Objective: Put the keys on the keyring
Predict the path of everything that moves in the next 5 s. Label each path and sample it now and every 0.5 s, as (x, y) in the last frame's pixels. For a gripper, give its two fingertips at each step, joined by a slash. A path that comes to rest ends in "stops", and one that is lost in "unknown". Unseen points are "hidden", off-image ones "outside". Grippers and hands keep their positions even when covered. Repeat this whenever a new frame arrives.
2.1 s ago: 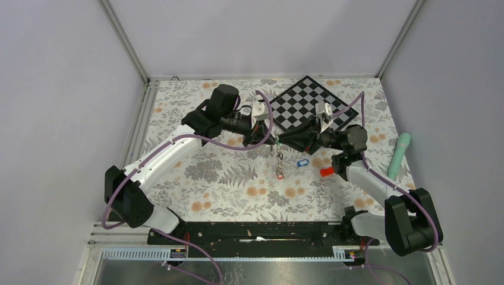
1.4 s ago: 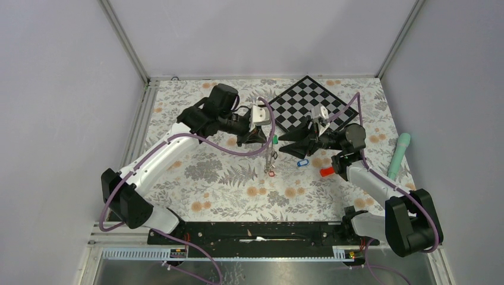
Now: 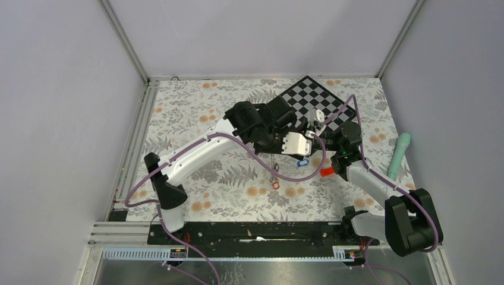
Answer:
large metal keyring with tagged keys: (274, 168) (257, 164) (260, 163) (263, 162) (267, 161) (278, 165) (277, 166) (277, 165) (283, 166) (275, 165) (276, 164)
robot's left gripper: (268, 148)/(268, 148) (261, 148)/(261, 148) (273, 151)/(272, 151) (273, 148)/(273, 149) (266, 133)/(266, 146) (270, 138)/(269, 150) (273, 141)/(271, 150) (276, 146)/(275, 150) stops

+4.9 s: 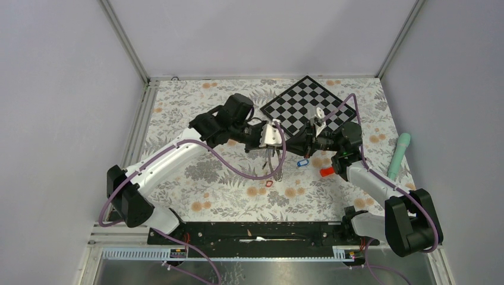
large metal keyring with tagged keys: (275, 165) (282, 161) (277, 158) (276, 156) (285, 159) (284, 159) (280, 159) (270, 157) (272, 159) (276, 162) (277, 164)
robot's left gripper: (274, 148)/(274, 148) (275, 144)/(275, 144) (277, 142)/(277, 144) (268, 127)/(270, 139) (276, 138)/(277, 146) (279, 142)/(279, 147) (281, 143)/(281, 143) (273, 141)/(273, 142) (274, 143)/(274, 144) stops
robot's right gripper: (279, 145)/(279, 145) (279, 140)/(279, 140) (280, 135)/(280, 135) (281, 136)/(281, 136) (281, 140)/(281, 140) (281, 141)/(281, 141) (281, 141)/(281, 141) (282, 145)/(283, 136) (280, 148)/(281, 138) (279, 146)/(279, 142) (278, 145)/(278, 145)

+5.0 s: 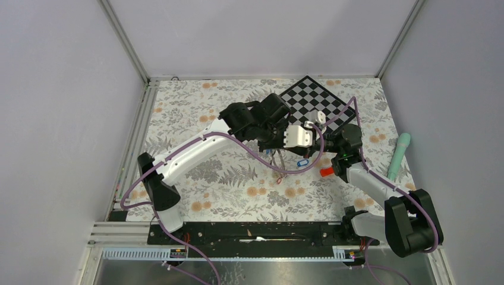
large metal keyring with tagged keys: (277, 164) (278, 159) (276, 156) (276, 158) (286, 158) (282, 160) (277, 160) (282, 161) (277, 159) stops
robot's left gripper: (276, 146)/(276, 146) (267, 131)/(268, 140) (274, 136)/(275, 145) (280, 138)/(280, 144) (284, 142)/(284, 147) (283, 142)/(283, 146) (281, 143)/(280, 154) (283, 143)/(282, 152) (282, 150)/(282, 153) (281, 152)/(281, 152) (280, 146)/(280, 146)

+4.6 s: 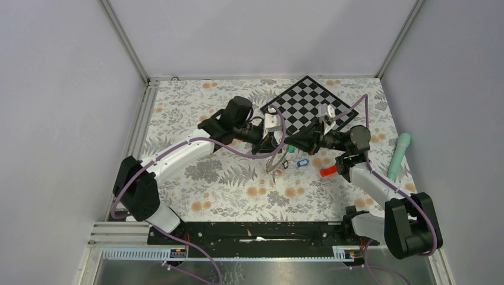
large metal keyring with tagged keys: (277, 158) (277, 159) (278, 158) (281, 161) (280, 158) (259, 162) (245, 178) (235, 185) stops
robot's left gripper: (280, 151)/(280, 152) (280, 147)/(280, 147) (277, 146)/(277, 146) (276, 144)/(276, 144) (271, 142)/(271, 142) (244, 160)/(244, 160) (211, 189)/(211, 190) (203, 195)/(203, 201) (214, 172)/(214, 190) (235, 188)/(227, 202) (244, 180)/(238, 193)
robot's right gripper: (284, 139)/(284, 139) (283, 140)/(283, 140) (283, 141)/(283, 141) (283, 141)/(283, 141) (283, 142)/(284, 139) (284, 146)/(286, 137) (285, 147)/(287, 137) (286, 147)/(288, 137) (289, 152)/(292, 140) (294, 158)/(298, 146) (296, 159)/(300, 146)

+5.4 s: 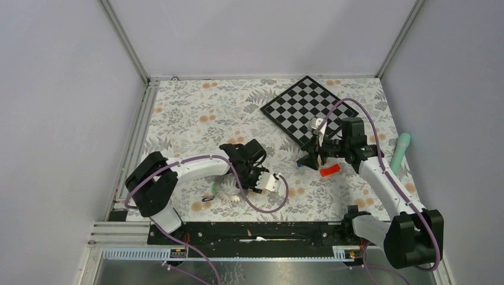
robot's left gripper: (253, 182)/(250, 190) (252, 186)/(251, 189) (241, 164)/(240, 174) (215, 157)/(219, 165) (209, 173)/(213, 180) (218, 176)/(219, 185) (237, 199)/(231, 207) (236, 200)/(230, 205) (235, 201)/(230, 205) (234, 204)/(230, 208) (233, 207)/(232, 208)

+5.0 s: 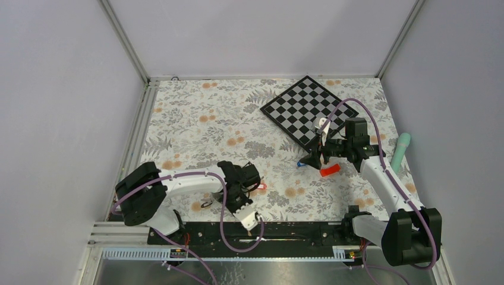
large metal keyring with tagged keys: (232, 186) (232, 187) (233, 187) (232, 189) (232, 189) (232, 189) (238, 185) (252, 176) (260, 169) (267, 163) (282, 164)
robot's left gripper: (233, 207)/(232, 208) (239, 203)/(239, 203) (245, 197)/(245, 197) (242, 202)/(242, 203) (242, 202)/(240, 205) (241, 203)/(239, 205) (242, 198)/(241, 198) (269, 151)/(269, 151) (281, 135)/(281, 135) (283, 143)/(283, 143) (282, 148)/(282, 148)
robot's right gripper: (300, 160)/(304, 147) (300, 160)/(305, 147) (300, 160)/(305, 147) (300, 160)/(305, 147) (300, 160)/(305, 147) (301, 160)/(305, 147) (299, 159)/(304, 146) (294, 138)/(298, 124) (286, 134)/(287, 122) (286, 142)/(287, 131) (286, 149)/(286, 138)

